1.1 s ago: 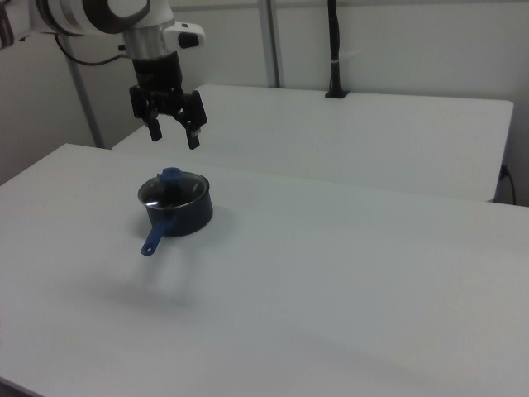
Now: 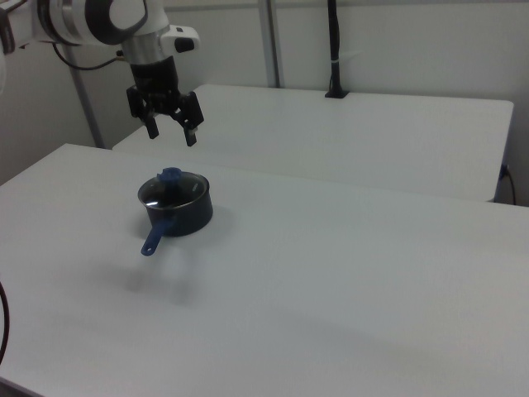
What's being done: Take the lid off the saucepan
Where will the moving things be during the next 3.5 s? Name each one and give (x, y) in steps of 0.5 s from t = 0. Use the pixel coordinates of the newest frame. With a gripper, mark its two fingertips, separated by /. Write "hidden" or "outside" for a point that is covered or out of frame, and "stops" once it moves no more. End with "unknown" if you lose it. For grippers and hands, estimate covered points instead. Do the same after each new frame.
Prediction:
glass lid with blue knob: (173, 189) (173, 189) (173, 189) (172, 189) (180, 184) (201, 204) (222, 260) (224, 271)
black robot gripper: (154, 136)/(192, 145) (154, 151)/(189, 157) (154, 165)/(186, 169) (157, 175)/(181, 178) (168, 172)/(187, 176) (187, 192)/(208, 196) (208, 248)/(230, 253) (209, 251)/(240, 257)

